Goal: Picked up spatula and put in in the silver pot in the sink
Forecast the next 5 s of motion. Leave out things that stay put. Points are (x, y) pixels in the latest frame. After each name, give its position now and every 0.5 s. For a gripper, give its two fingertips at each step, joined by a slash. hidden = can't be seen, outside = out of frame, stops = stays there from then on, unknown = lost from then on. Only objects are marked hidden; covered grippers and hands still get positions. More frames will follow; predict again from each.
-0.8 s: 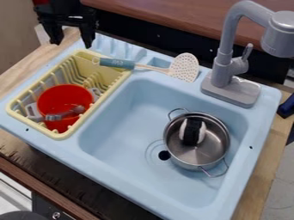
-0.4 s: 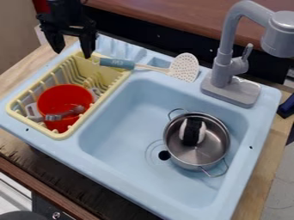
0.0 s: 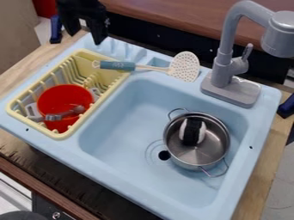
white slotted spatula with teal handle: (152, 67) (152, 67) (152, 67) (148, 61) (144, 56) (140, 50) (148, 66) (160, 88) (171, 110) (175, 124) (174, 134)
black robot gripper: (73, 35)/(98, 45) (89, 45)/(109, 58) (105, 54)/(119, 72) (104, 57)/(116, 71) (104, 60)/(113, 69) (104, 63)/(110, 68) (111, 77)/(117, 82) (120, 94)/(125, 99) (129, 110)/(134, 117) (133, 119)/(139, 128) (133, 123)/(142, 135)

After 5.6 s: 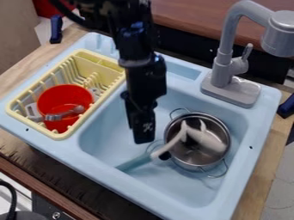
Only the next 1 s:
white slotted spatula with teal handle: (173, 146) (158, 148) (155, 148)
black robot gripper: (133, 128)/(145, 142) (130, 112)/(145, 127) (122, 99)/(141, 116)

